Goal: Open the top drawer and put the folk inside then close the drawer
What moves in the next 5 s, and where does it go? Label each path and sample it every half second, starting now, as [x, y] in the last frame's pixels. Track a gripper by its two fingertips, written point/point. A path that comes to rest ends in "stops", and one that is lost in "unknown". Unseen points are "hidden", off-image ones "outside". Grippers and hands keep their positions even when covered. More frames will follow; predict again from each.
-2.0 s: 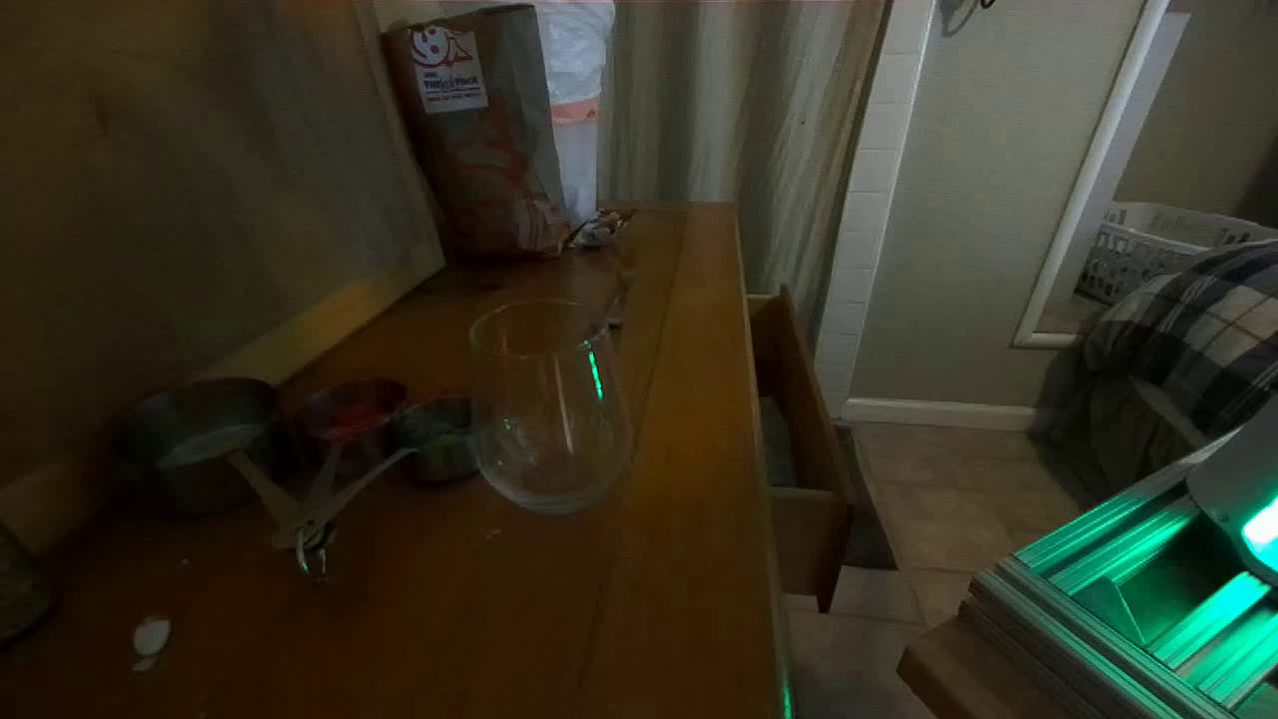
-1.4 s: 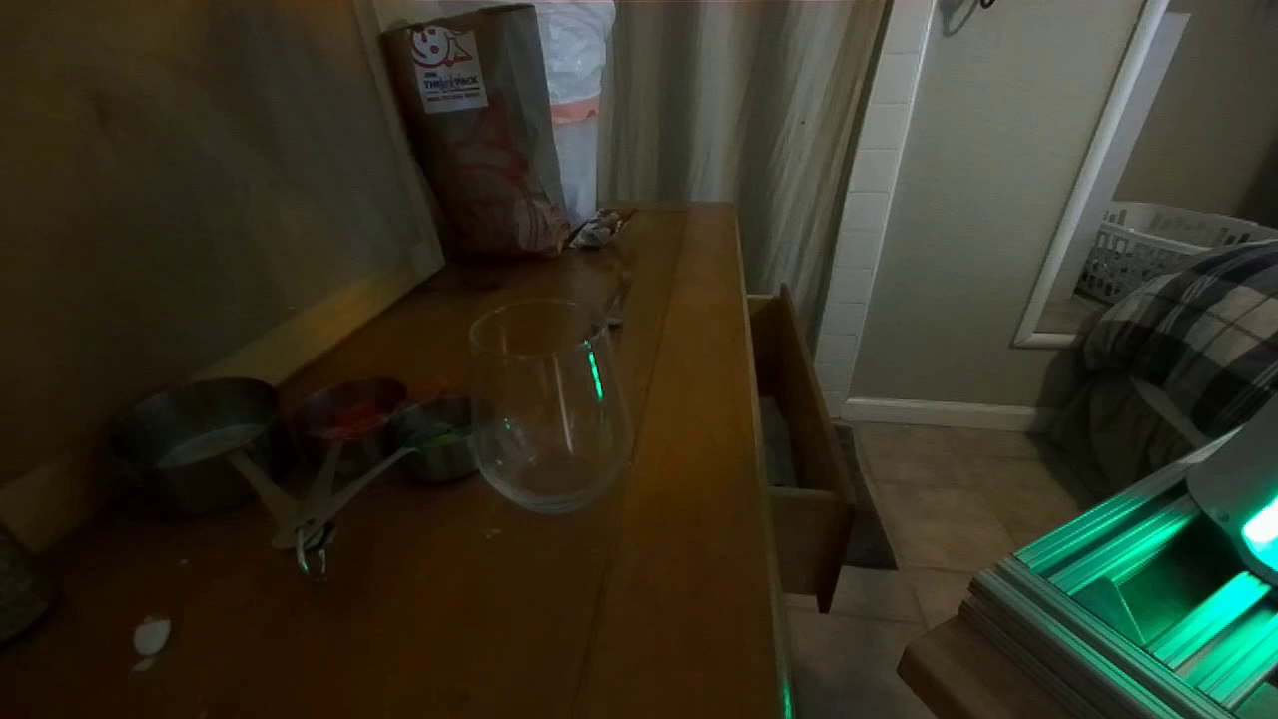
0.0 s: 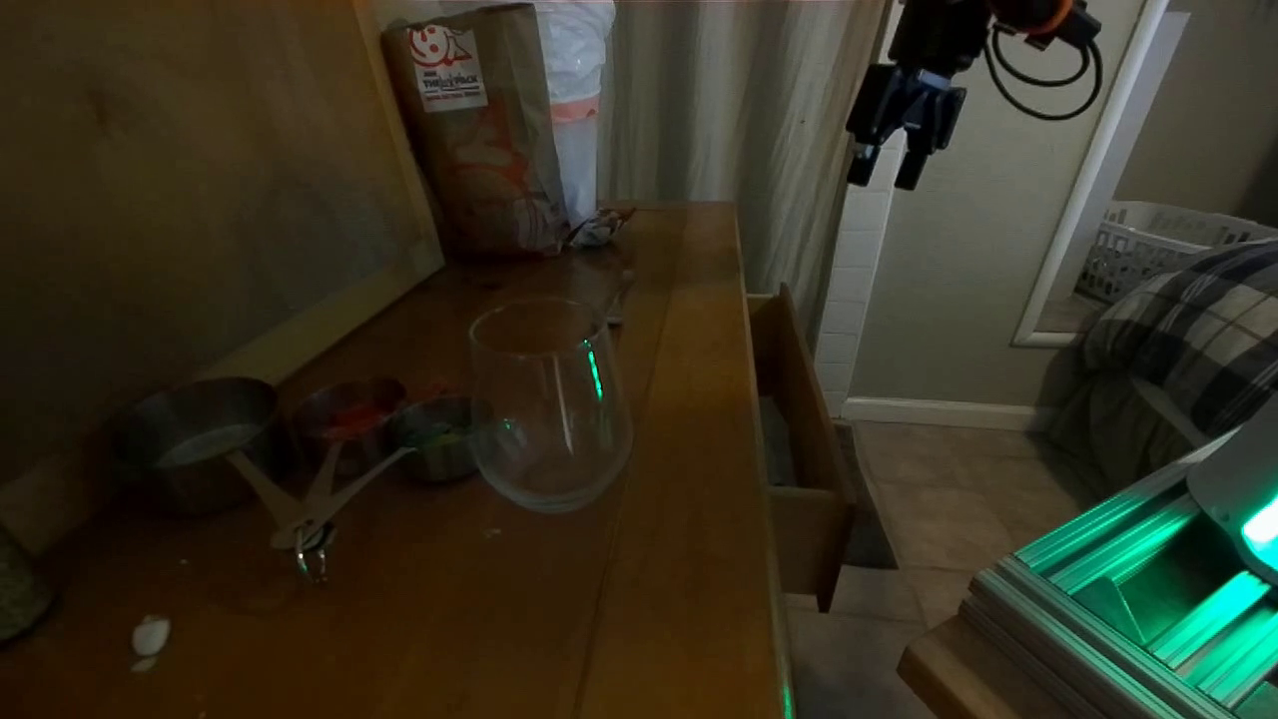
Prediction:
gripper: [902, 188]/[858, 185] [897, 192]/[853, 190] [871, 246]/[819, 251] [879, 320]/[820, 318] [864, 340]/[805, 333] [857, 363]/[803, 355] [824, 376]/[798, 372] [840, 373]/[814, 370] [845, 345]/[792, 338] [821, 339]/[766, 331] [839, 367]/[783, 363]

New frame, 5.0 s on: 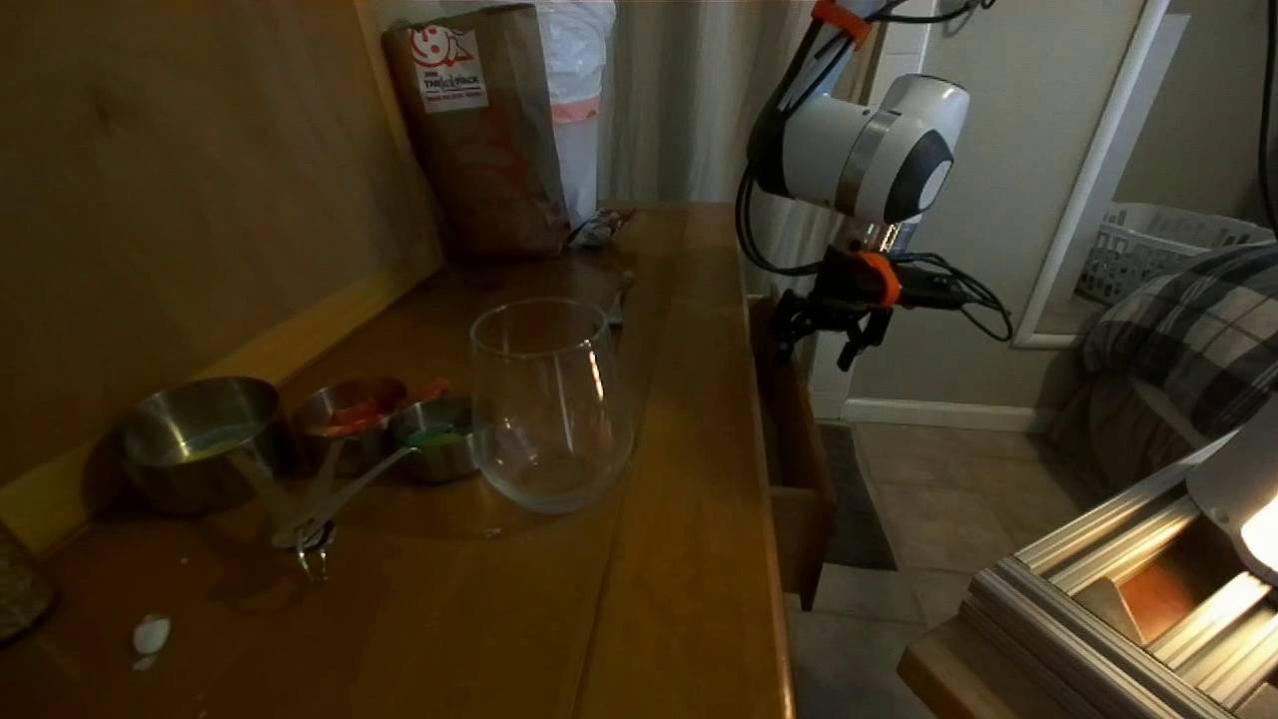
wooden drawer: [789, 455] [789, 455] [802, 453] [821, 453] stops
gripper: [839, 367]/[783, 363] [841, 375]/[783, 372] [857, 374]/[798, 372] [891, 372]/[831, 370] [902, 339]/[842, 341] [862, 258]/[802, 266] [820, 219]/[763, 228] [732, 187]/[673, 193] [770, 277]/[714, 307] [774, 279]/[718, 309] [738, 218]/[672, 244]

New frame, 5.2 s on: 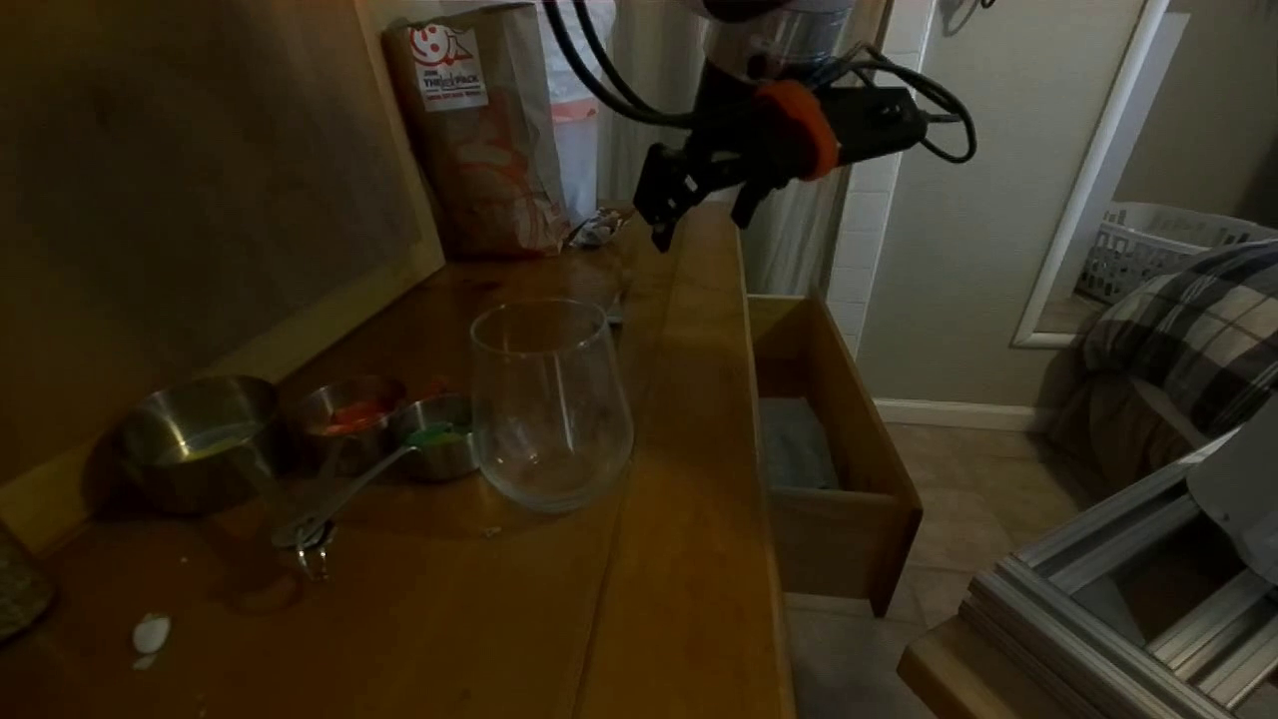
metal fork: [619, 302] [619, 302] [619, 302] [619, 302] [619, 302] [635, 285] [652, 268] [671, 250] [726, 230] [766, 219] [788, 233]
gripper: [735, 223]/[663, 244] [690, 233]/[612, 244] [678, 270]/[611, 283] [668, 263]/[599, 275] [664, 278]/[602, 289] [646, 301]/[624, 305] [640, 301]/[634, 302] [671, 245]/[664, 247] [733, 199]/[727, 201] [774, 220]/[769, 222] [781, 226]/[776, 227]

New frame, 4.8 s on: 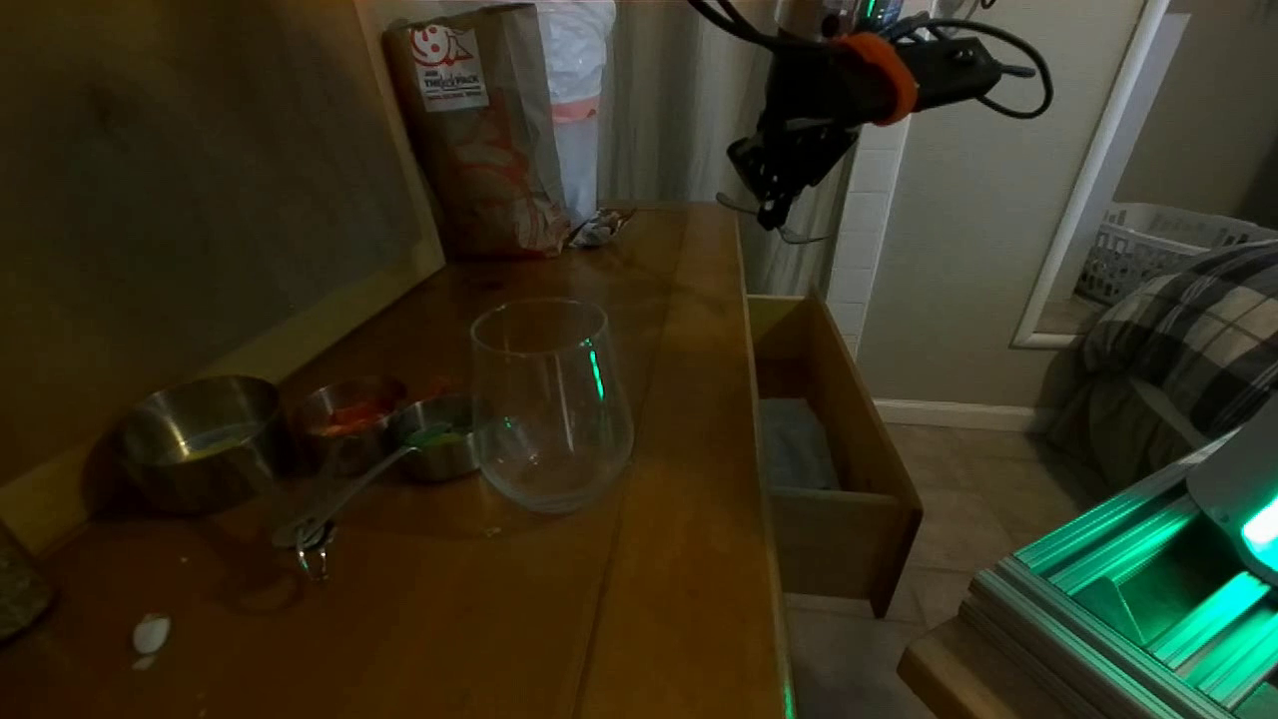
metal fork: [771, 224] [814, 246] [825, 301] [832, 336] [821, 358] [794, 386] [782, 407] [776, 456] [775, 467] stops
gripper: [772, 223]/[767, 225] [808, 242]/[803, 243] [829, 307]/[824, 307] [827, 339]/[822, 339] [829, 356]/[824, 356] [801, 392]/[795, 391] [800, 403]/[773, 400] [819, 379]/[759, 371] [863, 308]/[796, 303] [910, 292]/[843, 287] [903, 302]/[869, 297]

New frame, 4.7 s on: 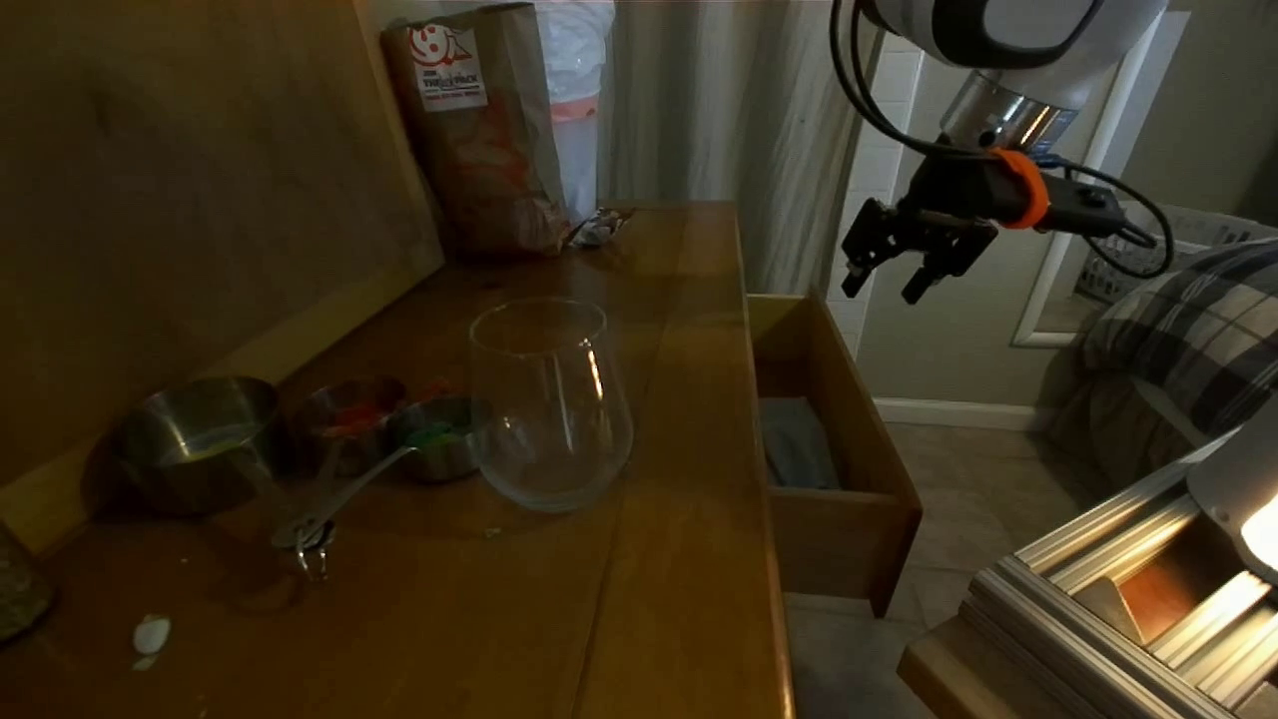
gripper: [906, 300]/[849, 294] [911, 302]/[889, 298] [903, 325]/[903, 324] [863, 338]/[863, 338] [864, 348]/[863, 348] [857, 371]/[856, 371] [840, 372]/[840, 372] [747, 379]/[746, 379] [747, 377]/[737, 371] [796, 340]/[759, 325] [837, 291]/[787, 276]

